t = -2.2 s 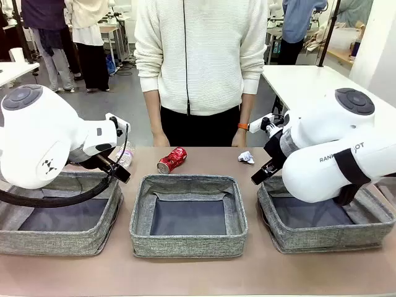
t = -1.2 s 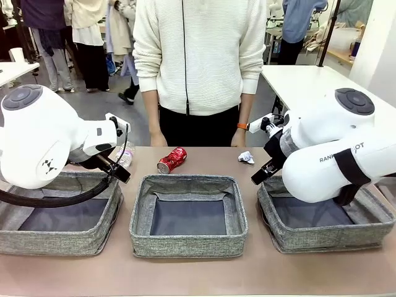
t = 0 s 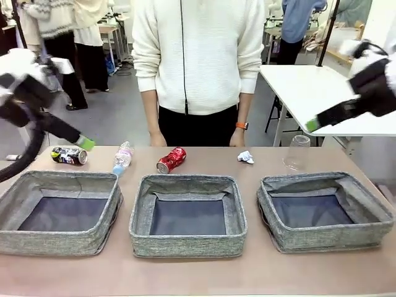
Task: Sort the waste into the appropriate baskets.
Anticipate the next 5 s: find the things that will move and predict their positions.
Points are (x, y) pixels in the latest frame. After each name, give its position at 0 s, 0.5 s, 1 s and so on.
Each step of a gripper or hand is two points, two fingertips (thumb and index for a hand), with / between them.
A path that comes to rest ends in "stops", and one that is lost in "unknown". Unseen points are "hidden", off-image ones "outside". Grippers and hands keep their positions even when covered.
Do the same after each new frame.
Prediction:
hand on the right: (231, 149)/(235, 156) (231, 149)/(235, 156) (232, 148)/(236, 155) (231, 138)/(240, 148) (226, 121)/(243, 138) stops
robot's left gripper: (92, 146)/(77, 136) outside/(14, 140) outside/(6, 147) outside stops
robot's right gripper: (331, 121)/(309, 127) (386, 154)/(387, 133) (392, 152)/outside (395, 157)/outside (395, 156)/outside (395, 156)/outside (324, 130)/(308, 116) (271, 133)/(245, 135) (297, 145)/(271, 148) (275, 146)/(252, 148) (272, 150)/(250, 152)

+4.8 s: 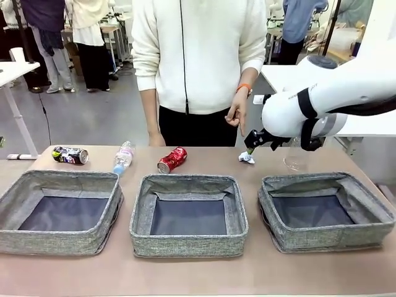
crumpled white paper: (246, 158) (246, 158) (246, 158) (246, 158) (247, 158) (246, 158) (250, 157) (272, 156) (303, 171) (266, 163) (223, 135)
hand on the left: (164, 150)/(158, 156) (164, 150)/(158, 156) (165, 150)/(159, 156) (165, 150)/(160, 156) (165, 150)/(159, 156) (165, 150)/(159, 156) (165, 150)/(159, 156) (165, 149)/(159, 155) (160, 150)/(154, 156) (151, 150)/(145, 157) (150, 150)/(144, 156)
hand on the right: (226, 119)/(243, 137) (226, 119)/(243, 137) (226, 119)/(243, 137) (226, 119)/(243, 138) (226, 119)/(243, 138) (225, 119)/(243, 139) (226, 119)/(240, 138) (227, 119)/(230, 133) (230, 147)/(235, 153) (222, 147)/(227, 152) (222, 148)/(227, 154)
robot's right gripper: (273, 148)/(251, 150) (265, 152)/(244, 153) (262, 152)/(242, 153) (256, 155)/(240, 156) (254, 155)/(242, 155) (249, 155)/(246, 155) (248, 155)/(246, 155) (275, 157)/(272, 157) (306, 171)/(303, 171) (269, 163)/(266, 163) (223, 138)/(219, 139)

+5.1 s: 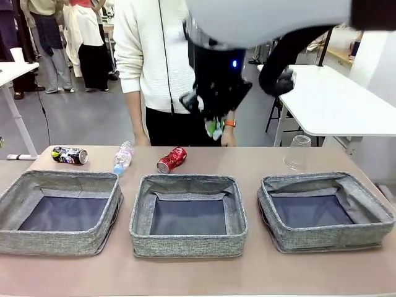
crumpled white paper: (214, 129) (215, 131) (181, 98) (177, 76) (181, 60) (188, 50) (191, 46) stops
hand on the left: (150, 150)/(144, 156) (166, 150)/(160, 156) (170, 150)/(165, 156) (166, 150)/(161, 157) (162, 150)/(157, 157) (162, 150)/(157, 157) (162, 150)/(157, 157) (165, 148)/(160, 154) (137, 136)/(127, 147) (103, 127)/(86, 145) (99, 130)/(79, 151)
hand on the right: (222, 148)/(227, 154) (233, 149)/(238, 156) (238, 150)/(242, 156) (233, 150)/(238, 157) (229, 150)/(234, 157) stops
robot's right gripper: (220, 130)/(216, 131) (219, 129)/(215, 131) (183, 98)/(178, 97) (173, 88)/(167, 86) (190, 56)/(185, 54) (193, 49)/(187, 47) stops

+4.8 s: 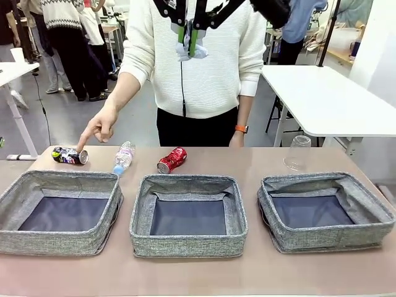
crumpled white paper: (191, 46) (190, 46) (89, 158) (73, 179) (78, 178) (80, 185) (78, 205) (75, 226) stops
hand on the left: (98, 130)/(78, 152) (100, 129)/(80, 150) (100, 130)/(82, 149) outside outside outside outside outside outside (148, 150)/(143, 156) (148, 150)/(143, 156)
robot's right gripper: (193, 49)/(187, 48) (191, 50)/(185, 49) (86, 142)/(81, 143) (74, 170)/(70, 172) (96, 170)/(92, 172) (84, 177)/(81, 178) (97, 173)/(68, 181) (98, 173)/(67, 181) (105, 171)/(70, 178) (182, 153)/(148, 151) (176, 155)/(142, 153)

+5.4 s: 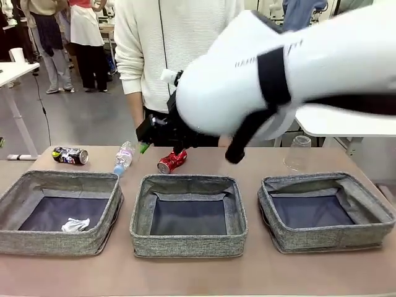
hand on the left: (148, 150)/(143, 156) (161, 150)/(155, 156) (169, 150)/(163, 157) (168, 150)/(163, 157) (168, 150)/(162, 157) (166, 150)/(160, 157) (147, 149)/(140, 154) (104, 128)/(85, 133) (102, 129)/(82, 133) stops
hand on the right: (219, 148)/(224, 155) (228, 149)/(232, 156) (232, 150)/(236, 157) (232, 149)/(236, 156) (232, 149)/(236, 156) (230, 149)/(235, 156) (229, 149)/(233, 156) stops
robot's left gripper: outside/(0, 141) outside/(0, 141) outside/(0, 141) outside/(0, 141) outside/(0, 141) outside/(0, 141) outside/(0, 141) outside/(0, 141) outside/(0, 141) (27, 128)/(34, 131) (56, 145)/(57, 125)
robot's right gripper: (175, 149)/(142, 143) (202, 147)/(193, 125) (265, 173)/(258, 149) (330, 141)/(336, 110) (360, 148)/(367, 115) (357, 147)/(363, 115) stops

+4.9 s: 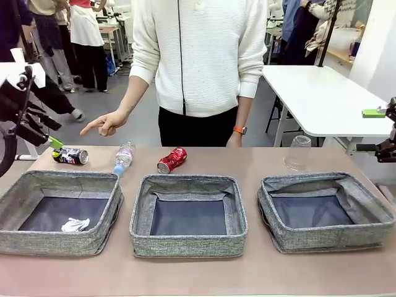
black drink can: (70, 156) (70, 156) (70, 156) (70, 156) (70, 156) (70, 156) (70, 156) (69, 157) (68, 159) (63, 151) (56, 140)
hand on the left: (101, 129)/(80, 134) (101, 130)/(80, 135) (101, 130)/(81, 135) (102, 130)/(82, 136) (103, 131)/(84, 137) (103, 132)/(85, 137) (103, 132)/(86, 138) (103, 133)/(87, 138) (103, 133)/(87, 139) (104, 131)/(91, 137) (106, 129)/(98, 133)
robot's left gripper: (59, 145)/(60, 128) (59, 148)/(61, 130) (45, 140)/(50, 118) (59, 150)/(68, 132) (62, 159)/(70, 143) (68, 161)/(75, 147) (66, 163)/(73, 149) (69, 162)/(71, 158) (69, 160)/(69, 160) (67, 158)/(69, 154) (39, 138)/(40, 133)

